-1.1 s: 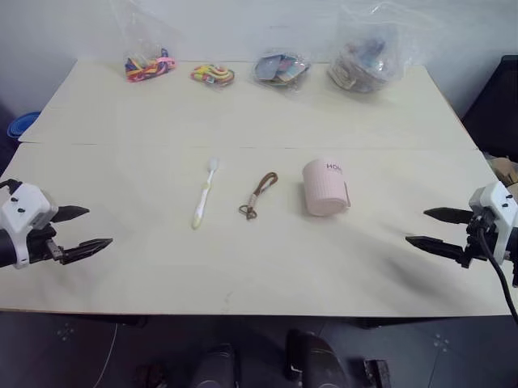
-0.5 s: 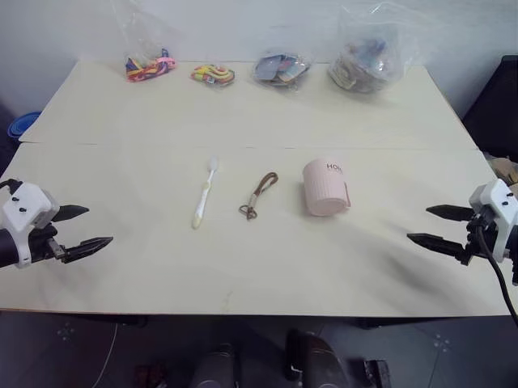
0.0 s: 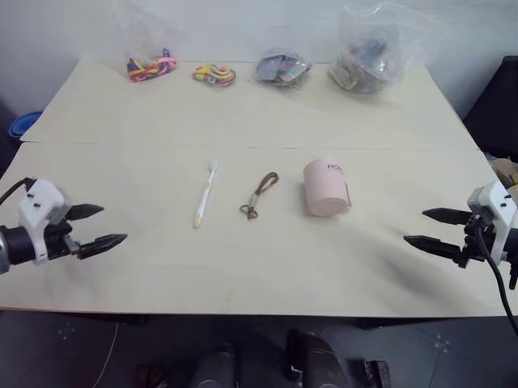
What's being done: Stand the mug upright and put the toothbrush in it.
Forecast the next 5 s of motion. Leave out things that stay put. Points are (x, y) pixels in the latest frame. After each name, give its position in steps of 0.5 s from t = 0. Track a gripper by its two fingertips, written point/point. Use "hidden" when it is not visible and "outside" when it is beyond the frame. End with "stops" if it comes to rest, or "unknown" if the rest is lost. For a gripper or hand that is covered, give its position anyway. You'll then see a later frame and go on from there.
brown strap keychain: (259, 195) (259, 195) (260, 195) (231, 191) (100, 186) (82, 212) (73, 219) (69, 223) (70, 222) (67, 224) (65, 226)
pink mug: (326, 188) (326, 188) (326, 188) (326, 188) (326, 188) (326, 188) (322, 187) (317, 189) (301, 187) (257, 169) (269, 194)
left gripper: (104, 209)/(128, 235) (214, 188)/(227, 200) (258, 194)/(261, 197) (230, 188)/(229, 193) (100, 182)/(100, 188) (77, 169)/(78, 173) (167, 163)/(172, 188) (232, 172)/(239, 210) (233, 166)/(241, 203) (221, 160)/(235, 192) (209, 162)/(223, 190)
right gripper: (422, 213)/(403, 237) (372, 205)/(352, 242) (349, 204)/(327, 244) (340, 201)/(318, 241) (308, 197)/(297, 242) (317, 171)/(307, 210) (345, 168)/(335, 183) (346, 184)/(342, 187) (323, 185)/(322, 189) (283, 159)/(277, 163) (298, 178)/(289, 184)

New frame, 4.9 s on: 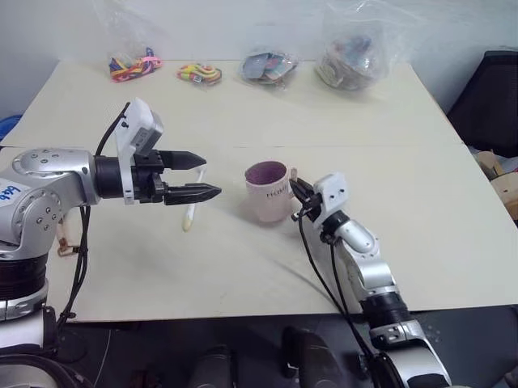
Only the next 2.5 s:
brown strap keychain: (65, 226) (67, 224) hidden (82, 213) stops
pink mug: (270, 191) (270, 204) (279, 204) stops
white and yellow toothbrush: (198, 193) (200, 193) (208, 191) (205, 191) (245, 86) (287, 136)
left gripper: (207, 162)/(222, 190) (213, 166)/(225, 189) (207, 178)/(212, 181) (205, 185)/(207, 189) (246, 77)/(253, 79) (288, 129)/(297, 134)
right gripper: (295, 178)/(289, 180) (313, 175)/(298, 198) (344, 163)/(329, 205) (333, 162)/(319, 206) (348, 181)/(331, 215) (359, 177)/(338, 210)

